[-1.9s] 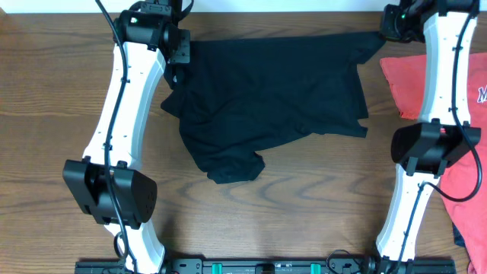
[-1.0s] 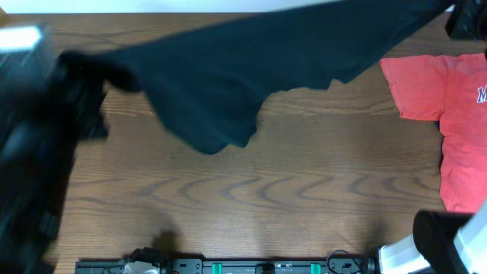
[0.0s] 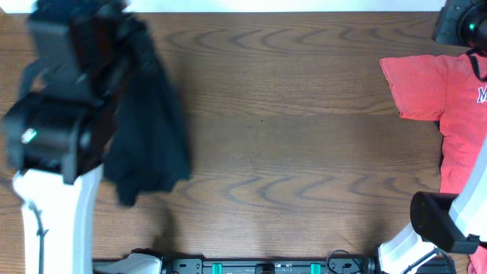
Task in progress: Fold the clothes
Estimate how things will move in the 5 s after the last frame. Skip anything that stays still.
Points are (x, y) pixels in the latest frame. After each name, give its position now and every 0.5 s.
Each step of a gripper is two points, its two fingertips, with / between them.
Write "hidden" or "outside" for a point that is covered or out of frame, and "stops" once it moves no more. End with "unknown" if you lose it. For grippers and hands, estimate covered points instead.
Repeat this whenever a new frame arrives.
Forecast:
black t-shirt: (137, 118) (293, 49) (283, 110) (237, 110) (216, 108) (212, 107) (212, 113) (211, 111) (211, 107) (219, 102) (259, 88)
robot's left gripper: (135, 21)/(137, 21) outside outside outside outside (160, 6)/(161, 6) (132, 14)/(143, 15) (122, 17)/(132, 17) (122, 21)/(132, 21) (127, 24)/(133, 24) (169, 47)/(170, 47)
robot's right gripper: (455, 10)/(455, 10) (450, 7)/(450, 7) (426, 10)/(426, 10) (370, 39)/(370, 39) (310, 75)/(333, 71) (265, 123)/(286, 115) (246, 145)/(265, 136) (244, 170)/(261, 160) (243, 170)/(243, 170) (268, 78)/(268, 78) outside

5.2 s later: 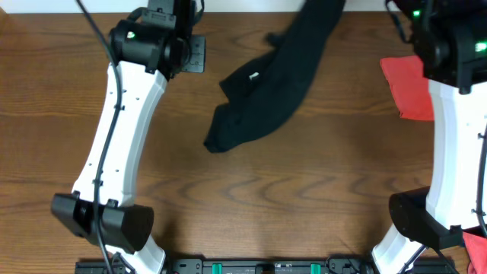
black t-shirt: (275, 82) (310, 82) (340, 86) (363, 88) (359, 89) (358, 89) (350, 87) (322, 70) (297, 53) (318, 54) (292, 61)
robot's left gripper: (185, 57)/(186, 57) (208, 71)/(209, 72) (236, 103)/(243, 104) (257, 126)/(266, 129) (272, 127)/(284, 131) (275, 133)/(288, 137) (272, 128)/(273, 128) (205, 43)/(206, 43) (156, 28)/(157, 28) (151, 28)/(153, 28) (151, 31)/(152, 31)
robot's right gripper: outside outside outside outside outside outside outside outside outside outside (455, 4)/(455, 4)

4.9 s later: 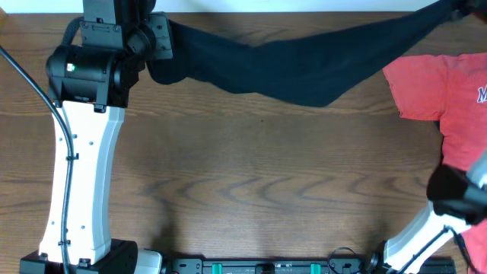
black t-shirt: (297, 59) (274, 69) (278, 77) (279, 87) stops
robot's left gripper: (151, 29)/(152, 29) (151, 36)/(153, 36) (161, 45)/(163, 46) (184, 70)/(185, 70) stops
robot's right gripper: outside (437, 13)/(437, 13) (430, 17)/(430, 17) (384, 31)/(384, 31) (358, 35)/(379, 40) (283, 92)/(302, 91) (288, 111)/(304, 111) (286, 119)/(302, 119) (306, 109)/(306, 109) (306, 106)/(323, 110) (290, 114)/(301, 114)

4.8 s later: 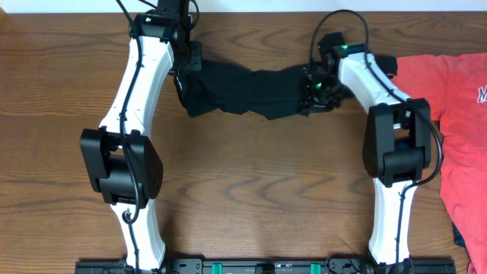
black t-shirt: (282, 87) (282, 87) (281, 86) (279, 84) (276, 83) (275, 71) (289, 68) (281, 56) (293, 74) (294, 81) (290, 82)
robot's left gripper: (185, 67)/(185, 67) (182, 67)/(183, 67) (182, 67)/(183, 67) (182, 67)/(183, 67) (182, 67)/(183, 67) (183, 68)/(184, 68) (168, 48)/(169, 48) (141, 47)/(142, 47) (119, 74)/(120, 74) (158, 54)/(159, 54) (148, 65)/(149, 65)
robot's right gripper: (298, 111)/(309, 112) (296, 117)/(296, 117) (290, 101)/(315, 103) (300, 98)/(308, 99) (310, 99)/(310, 99) (373, 28)/(373, 28) (388, 31)/(388, 31) outside outside (424, 12)/(424, 12) (429, 17)/(429, 17)

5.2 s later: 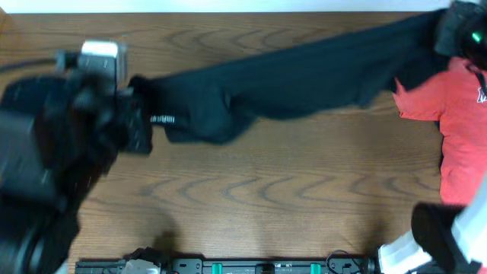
black t-shirt: (288, 82) (309, 146) (297, 131) (292, 118) (291, 104) (291, 91) (291, 91) (291, 91) (291, 91) (289, 91) (283, 100)
robot's left gripper: (136, 97)/(138, 97) (124, 140)/(126, 140) (177, 105)/(178, 105) (205, 91)/(206, 91) (191, 37)/(206, 38) (173, 70)/(198, 71) (215, 90)/(235, 94) (230, 144)/(249, 150) (240, 158)/(268, 164) (259, 154)/(268, 155) (243, 170)/(244, 170)
robot's right gripper: (453, 22)/(453, 22) (464, 64)/(464, 64) (384, 70)/(384, 70) (366, 56)/(366, 56) (353, 17)/(371, 23) (344, 48)/(379, 58) (364, 58)/(403, 70) (349, 113)/(385, 125) (343, 117)/(378, 129) (331, 119)/(366, 129) (331, 119)/(366, 129)

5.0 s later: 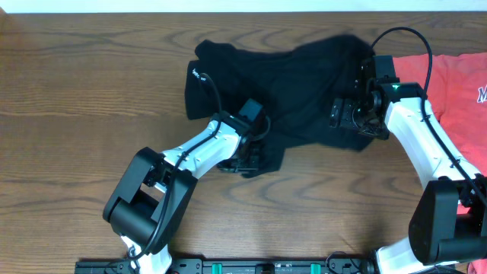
black t-shirt: (283, 100) (275, 111) (275, 111) (275, 111) (274, 108) (271, 108) (271, 114) (272, 121) (273, 127) stops
robot's left gripper: (239, 171)/(240, 171) (217, 170)/(218, 170) (217, 168)/(218, 168) (217, 168)/(218, 168) (216, 169)/(216, 169) (215, 174)/(216, 174) (213, 161)/(214, 161) (194, 159)/(196, 159) (205, 150)/(206, 150) (208, 146)/(209, 146) (208, 146)/(209, 146)
robot's right gripper: (331, 120)/(366, 129) (335, 143)/(365, 150) (316, 172)/(341, 175) (325, 177)/(325, 177) (347, 150)/(347, 150) (388, 113)/(388, 113) (390, 108)/(390, 108) (389, 106)/(389, 106) (371, 127)/(371, 127) (353, 115)/(379, 126) (360, 128)/(387, 137)

